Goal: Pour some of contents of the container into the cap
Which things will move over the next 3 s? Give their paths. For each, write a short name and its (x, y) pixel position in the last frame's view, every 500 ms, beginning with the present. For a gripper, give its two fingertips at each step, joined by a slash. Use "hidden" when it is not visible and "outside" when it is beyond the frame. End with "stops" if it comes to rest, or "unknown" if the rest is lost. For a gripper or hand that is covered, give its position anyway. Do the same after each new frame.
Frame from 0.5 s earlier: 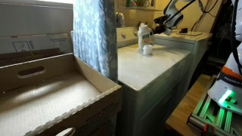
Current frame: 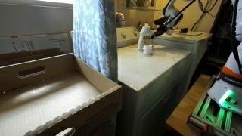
gripper: (151, 39)/(150, 39) (155, 38)/(149, 40) (162, 38)/(154, 40) (170, 34)/(161, 37) (176, 23)/(164, 26) (175, 14)/(162, 15) (167, 13)/(156, 11)

